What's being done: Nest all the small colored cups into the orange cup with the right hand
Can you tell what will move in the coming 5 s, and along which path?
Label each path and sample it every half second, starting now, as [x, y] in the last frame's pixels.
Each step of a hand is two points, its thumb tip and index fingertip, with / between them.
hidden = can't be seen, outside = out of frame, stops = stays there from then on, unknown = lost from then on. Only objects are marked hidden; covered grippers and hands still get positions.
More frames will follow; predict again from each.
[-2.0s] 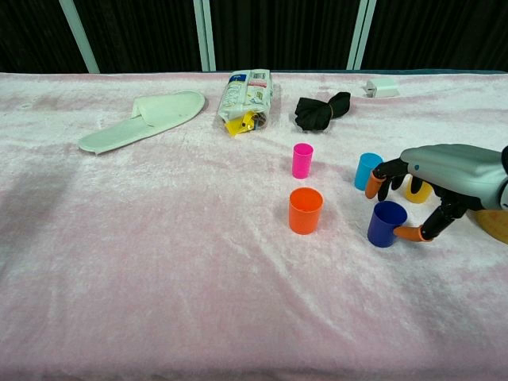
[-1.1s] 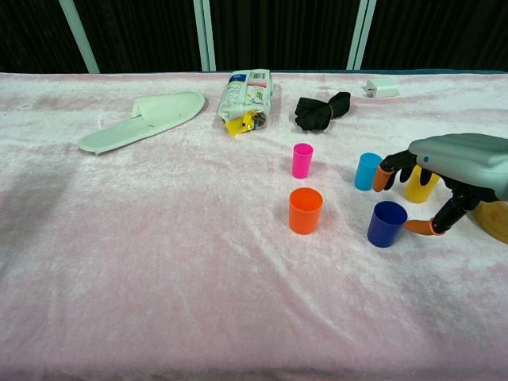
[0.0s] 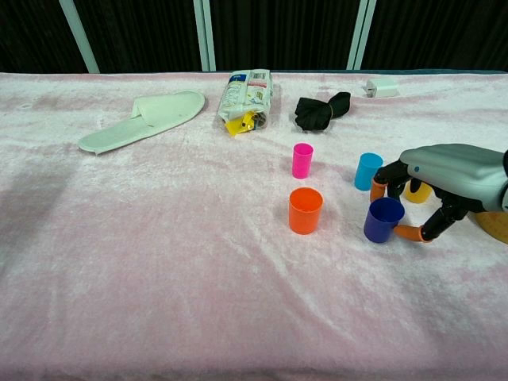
dark blue cup: [383, 220] [359, 191] [323, 182] [313, 188] [311, 199] [307, 207] stops
yellow cup: [422, 183] [422, 183] [422, 183] [422, 183] [422, 183] [422, 183] [422, 183] [422, 183] [423, 183] [427, 182] [405, 164]
right robot hand: [393, 229]/[375, 204] [370, 199]/[350, 174] [333, 188]/[315, 163] [323, 195]/[306, 172] [325, 204]/[304, 180] [340, 185]/[313, 155] [394, 173]/[367, 143] [423, 180]/[398, 150] [427, 189]/[404, 163] [425, 185]/[412, 170] [404, 166]/[391, 153]

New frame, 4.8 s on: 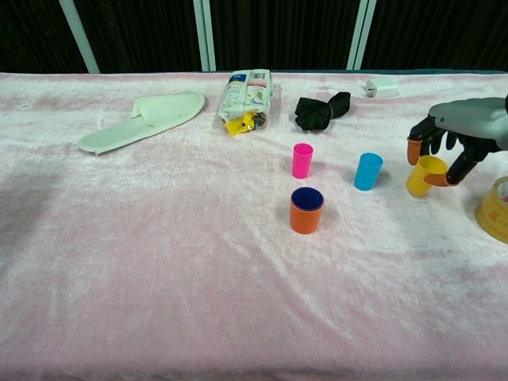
yellow cup: [426, 175] [373, 147] [338, 165] [313, 182] [318, 193] [307, 206] stops
light blue cup: [368, 171] [368, 171] [368, 171] [368, 171] [368, 171] [368, 171] [368, 171] [368, 171] [369, 172] [360, 166] [323, 155]
right robot hand: [425, 179]/[413, 164] [374, 148]/[359, 135] [338, 167]/[324, 153] [311, 185]/[298, 170] [321, 193]/[303, 174] [332, 175]/[303, 144] [355, 159]/[330, 128] [371, 171]/[348, 142] [373, 175]/[360, 160] [364, 167]/[352, 153] [329, 155]/[313, 141]

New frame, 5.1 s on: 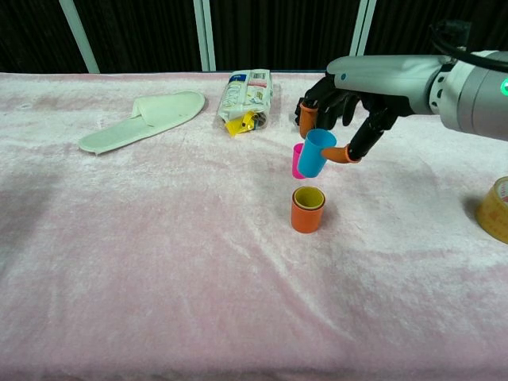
light blue cup: [316, 152] [311, 177] [321, 187] [313, 199] [310, 204] stops
pink cup: [302, 160] [302, 160] [302, 160] [302, 160] [302, 160] [302, 161] [303, 160] [299, 152] [312, 153] [320, 165] [322, 184]
right robot hand: [322, 153]/[306, 138] [317, 178]/[299, 162] [325, 189]/[309, 175] [321, 172]/[297, 139] [316, 163]/[293, 127] [310, 165]/[292, 138] [305, 165]/[295, 152] [302, 157]/[292, 144] [316, 159]/[302, 145] [325, 171]/[309, 157] [327, 191]/[311, 177]

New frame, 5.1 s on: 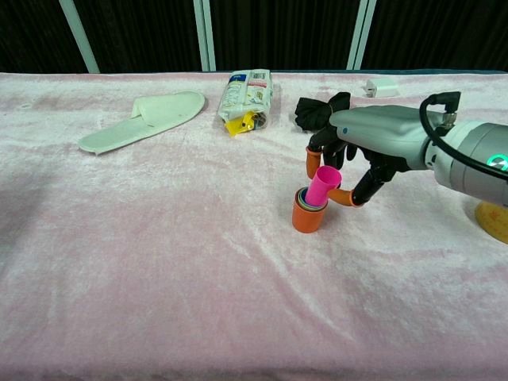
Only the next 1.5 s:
pink cup: [322, 186] [306, 201] [311, 202] [311, 202]
right robot hand: [328, 193]/[312, 179] [342, 208]/[302, 151] [439, 144]/[396, 57] outside

